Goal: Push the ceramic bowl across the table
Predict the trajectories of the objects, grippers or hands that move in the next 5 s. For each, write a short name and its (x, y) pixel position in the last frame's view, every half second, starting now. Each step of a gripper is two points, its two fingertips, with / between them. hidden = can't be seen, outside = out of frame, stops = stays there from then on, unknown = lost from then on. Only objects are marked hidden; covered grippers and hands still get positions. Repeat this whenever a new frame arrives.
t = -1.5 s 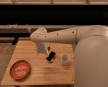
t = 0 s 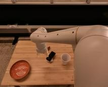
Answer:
red ceramic bowl: (20, 70) (20, 70) (20, 70) (20, 70) (20, 70) (20, 70) (20, 70) (22, 69) (24, 68) (27, 67) (30, 66)
robot's right gripper: (38, 57)/(49, 56) (38, 57)/(49, 56) (38, 57)/(49, 56) (31, 59)/(42, 57) (14, 66)/(26, 62) (11, 70)/(22, 65) (13, 71)/(23, 66) (17, 71)/(27, 66) (22, 69)/(32, 65) (26, 67)/(36, 65) (29, 67)/(39, 65)

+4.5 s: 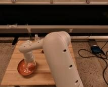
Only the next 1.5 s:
red ceramic bowl: (27, 67) (30, 66) (32, 66) (33, 66)
robot's right gripper: (26, 67)/(36, 65) (29, 67)/(39, 65) (32, 66)/(41, 65) (32, 65)/(42, 64)

